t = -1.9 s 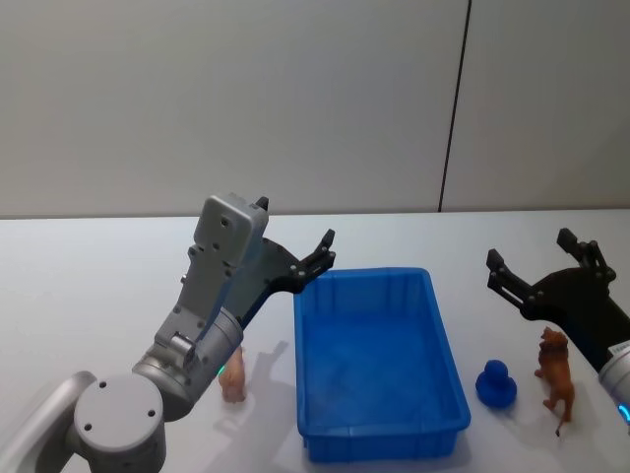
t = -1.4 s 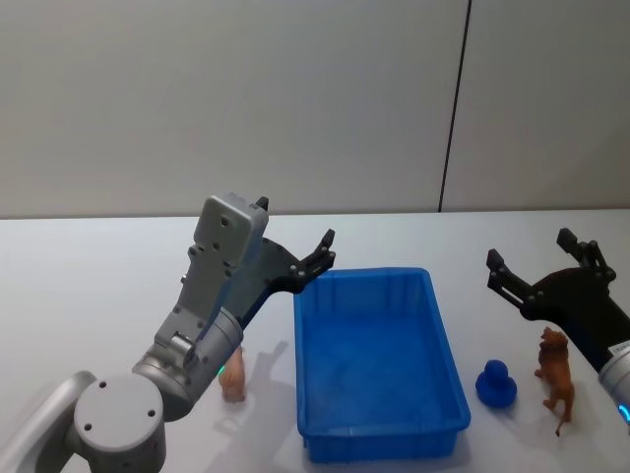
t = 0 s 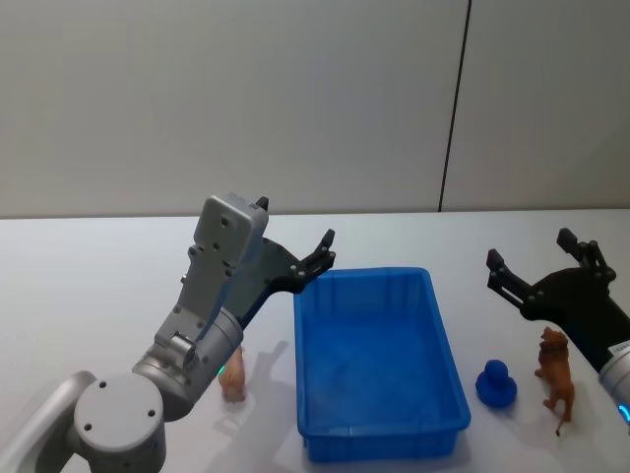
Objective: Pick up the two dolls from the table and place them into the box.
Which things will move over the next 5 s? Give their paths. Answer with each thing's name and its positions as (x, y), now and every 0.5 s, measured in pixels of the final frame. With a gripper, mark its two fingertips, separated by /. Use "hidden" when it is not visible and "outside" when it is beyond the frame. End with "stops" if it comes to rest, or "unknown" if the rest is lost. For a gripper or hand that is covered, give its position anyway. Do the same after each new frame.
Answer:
brown toy lion: (556, 372) (556, 372) (556, 372) (556, 372) (556, 372) (556, 372) (556, 372) (552, 364) (543, 332) (509, 285) (443, 258)
robot's right gripper: (492, 259)/(558, 238) (519, 276)/(587, 258) (560, 313)/outside (551, 353)/(618, 345) (539, 381)/(603, 372) (524, 389)/(586, 379) (529, 387)/(568, 380) (538, 385)/(557, 382) (535, 349)/(555, 345) (499, 301)/(519, 294) (432, 275)/(450, 265)

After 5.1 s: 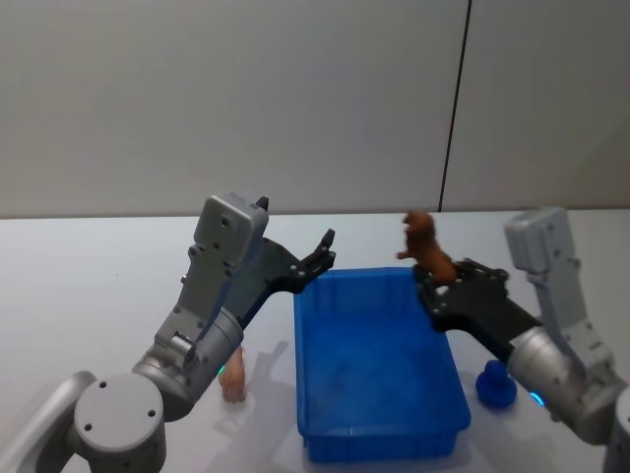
brown toy lion: (429, 253) (372, 256) (351, 291) (342, 323) (348, 329) stops
robot's right gripper: (417, 273)/(434, 263) (364, 279)/(380, 269) (345, 288)/(375, 272) (340, 290)/(392, 263) (418, 264)/(474, 242) (458, 301)/(515, 281) (485, 354)/(543, 335) (498, 394)/(556, 375) (492, 402)/(548, 381) (474, 399)/(526, 377) (469, 399)/(518, 379)

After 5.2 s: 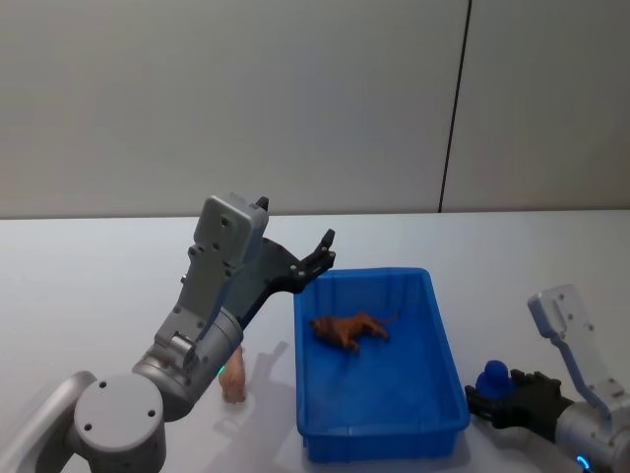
blue toy duck: (496, 385) (496, 384) (506, 341) (496, 295) (455, 273) (414, 310) (379, 379) (364, 382) (348, 384) stops
robot's left gripper: (264, 199)/(327, 231) (264, 199)/(327, 231) (264, 199)/(327, 231) (264, 199)/(327, 231) (264, 199)/(327, 231) (264, 199)/(327, 231) (264, 199)/(327, 231) (264, 199)/(327, 231) (264, 199)/(327, 231) (261, 194)/(324, 226) (225, 203)/(288, 234)
robot's right gripper: (471, 397)/(512, 381) (476, 394)/(508, 382) (491, 358)/(518, 347) (481, 297)/(505, 287) (434, 278)/(451, 268) (398, 313)/(411, 305) (368, 345)/(402, 323) (373, 323)/(420, 295) (434, 267)/(485, 248) (507, 243)/(564, 236) (537, 238)/(595, 236)

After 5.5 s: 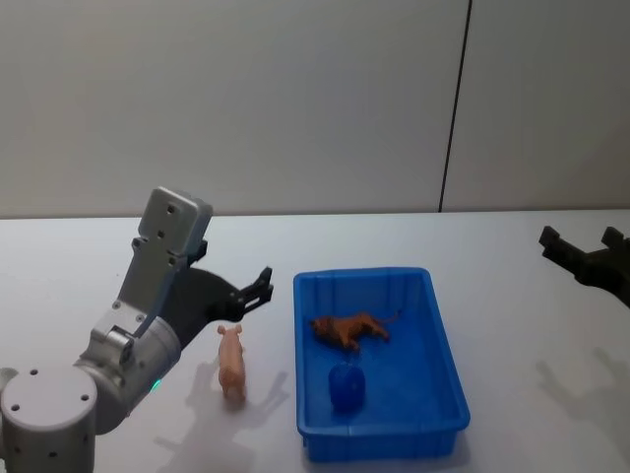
pink toy pig: (231, 364) (231, 364) (231, 364) (231, 364) (231, 364) (231, 364) (226, 359) (222, 353) (224, 303) (253, 260) (300, 264)
robot's left gripper: (203, 243)/(264, 271) (213, 299)/(270, 324) (210, 345)/(266, 366) (205, 348)/(260, 366) (204, 347)/(258, 364) (199, 349)/(253, 365) (207, 352)/(242, 362) (209, 347)/(237, 355) (209, 299)/(238, 308) (243, 248)/(273, 259) (301, 248)/(329, 261)

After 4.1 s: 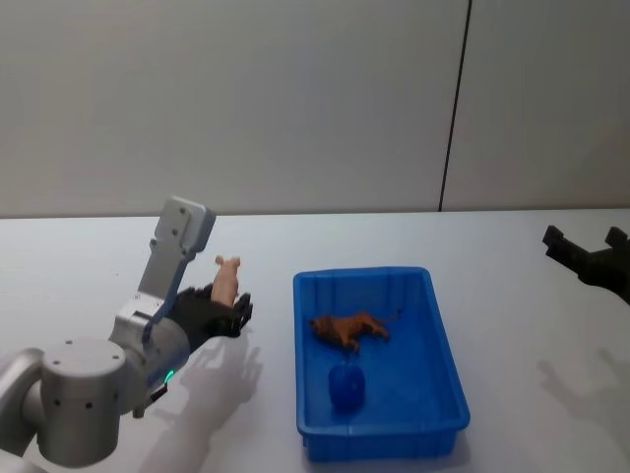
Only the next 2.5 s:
pink toy pig: (224, 293) (260, 251) (310, 267) (366, 303) (406, 344) (408, 345)
robot's left gripper: (213, 285)/(242, 294) (252, 243)/(281, 254) (312, 254)/(339, 267) (342, 277)/(372, 291) (340, 277)/(390, 299) (315, 242)/(367, 265)

